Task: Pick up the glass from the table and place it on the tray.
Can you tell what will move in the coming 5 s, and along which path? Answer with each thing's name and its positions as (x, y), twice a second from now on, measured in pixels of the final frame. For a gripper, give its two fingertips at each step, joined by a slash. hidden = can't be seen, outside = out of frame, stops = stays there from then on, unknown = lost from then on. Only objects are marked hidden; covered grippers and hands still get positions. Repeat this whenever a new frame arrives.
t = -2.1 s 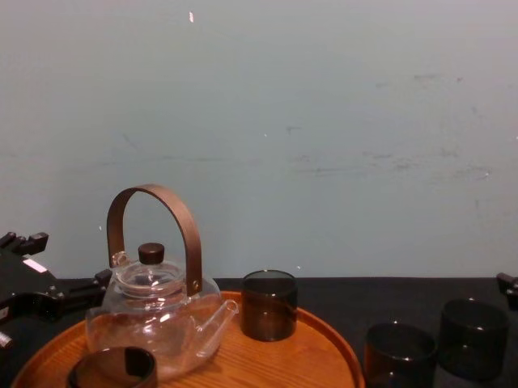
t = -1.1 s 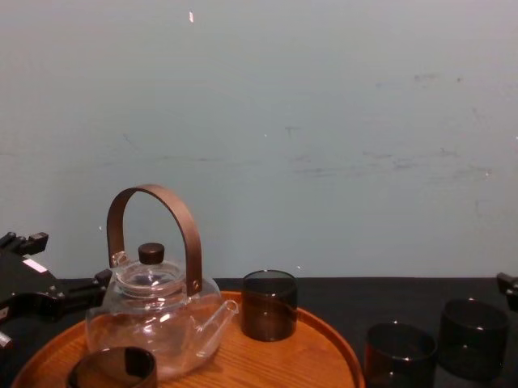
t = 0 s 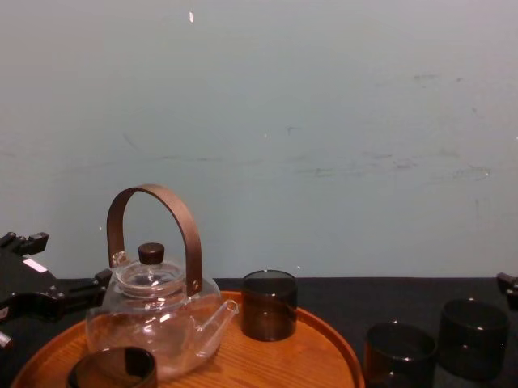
right gripper: (500, 281)/(516, 254) (486, 288)/(516, 259) (447, 314)/(491, 284) (408, 340)/(464, 308) (390, 362)/(451, 330) (389, 368)/(449, 338) (381, 373)/(440, 343) (368, 376)/(426, 347) (366, 371)/(423, 343) (365, 365)/(422, 337) (365, 362)/(421, 335)

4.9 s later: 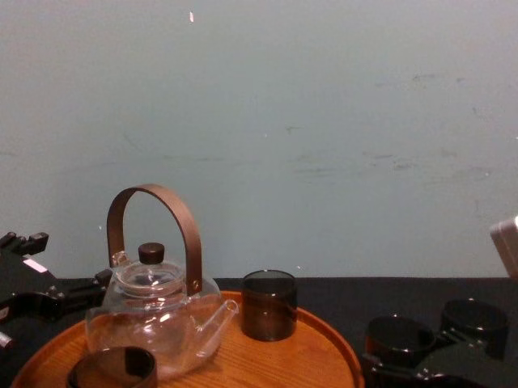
dark smoked glass: (399, 354) (399, 354) (389, 351) (364, 343) (325, 342) (265, 350) (236, 364) (226, 376) (216, 382) stops
right gripper: (365, 362)/(422, 335) (365, 361)/(421, 335) (355, 358)/(411, 332) (329, 351)/(385, 322) (289, 353)/(346, 319) (227, 369)/(287, 328) (199, 383)/(260, 341) (189, 386)/(248, 356) (180, 386)/(239, 367) (177, 386)/(239, 369) (192, 386)/(256, 354)

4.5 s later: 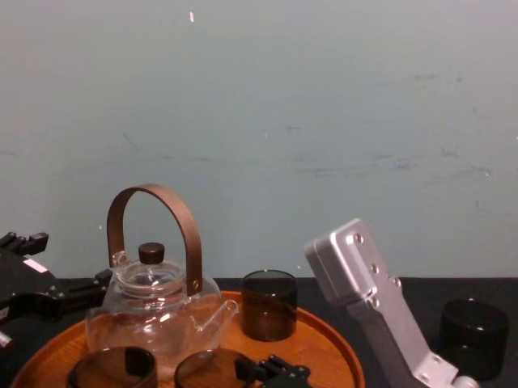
right gripper: (177, 386)/(239, 369) (192, 386)/(256, 354) (207, 386)/(273, 339) (293, 386)/(356, 356) (405, 384)/(454, 371) (482, 374)/(507, 348) (481, 356)/(516, 332) (461, 336)/(513, 318) (452, 333)/(502, 314) (449, 331)/(498, 312) (447, 330)/(495, 311)

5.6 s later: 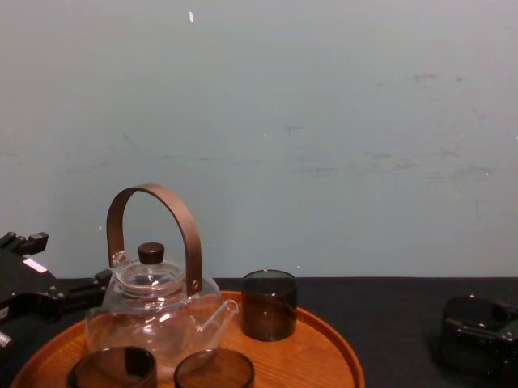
dark smoked glass: (474, 335) (474, 335) (473, 334) (466, 324) (451, 306) (416, 294) (376, 293) (340, 306) (313, 323) (304, 339) (298, 347)
right gripper: (448, 328)/(496, 311) (448, 328)/(496, 311) (447, 327)/(495, 309) (441, 317)/(488, 297) (426, 301)/(473, 279) (391, 291)/(437, 265) (350, 291)/(396, 264) (313, 304)/(359, 276) (286, 323)/(332, 292) (278, 337)/(323, 306) (272, 345)/(318, 314)

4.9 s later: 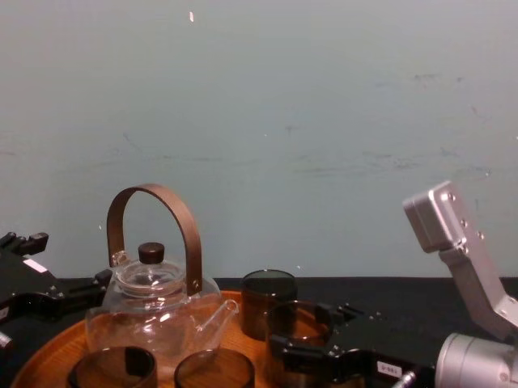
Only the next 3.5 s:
right gripper: (273, 344)/(319, 313) (270, 348)/(317, 316) (271, 347)/(319, 314) (277, 337)/(326, 304) (302, 293)/(352, 262) (349, 265)/(400, 235) (437, 262)/(491, 238) (493, 268)/(516, 244)

